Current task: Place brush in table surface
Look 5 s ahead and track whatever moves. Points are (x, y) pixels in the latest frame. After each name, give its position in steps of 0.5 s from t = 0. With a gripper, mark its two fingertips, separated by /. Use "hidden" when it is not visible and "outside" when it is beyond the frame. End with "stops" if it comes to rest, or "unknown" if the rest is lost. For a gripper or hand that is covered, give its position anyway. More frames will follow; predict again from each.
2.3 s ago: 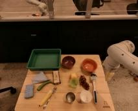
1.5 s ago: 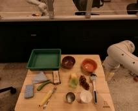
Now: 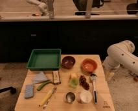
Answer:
robot's right gripper: (107, 80)/(103, 64) (107, 80)/(103, 64) (104, 82)/(104, 67) (101, 81)/(107, 69) (98, 81)/(109, 72) (97, 80)/(108, 72) (96, 79)/(109, 74) (93, 80)/(107, 77) (88, 81)/(102, 78) (88, 81)/(101, 77) (88, 80)/(100, 77)

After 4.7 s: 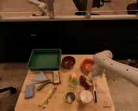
white dish brush with black bristles: (94, 87) (94, 87) (94, 87) (94, 87) (94, 87) (94, 87) (95, 87) (97, 86) (99, 84) (101, 82) (103, 82)
robot's right gripper: (87, 80)/(100, 77) (88, 80)/(100, 77) (88, 80)/(99, 77) (88, 80)/(99, 77) (88, 80)/(98, 78) (88, 80)/(97, 79) (92, 80)/(95, 79) (94, 79)/(94, 79) (95, 78)/(96, 78) (100, 73)/(100, 73) (103, 72)/(103, 71)

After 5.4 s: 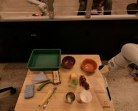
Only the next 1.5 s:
white dish brush with black bristles: (105, 82) (107, 82) (107, 83) (108, 83)
robot's right gripper: (104, 71)/(105, 71) (106, 72)/(106, 72) (107, 72)/(108, 72) (107, 73)/(107, 72)

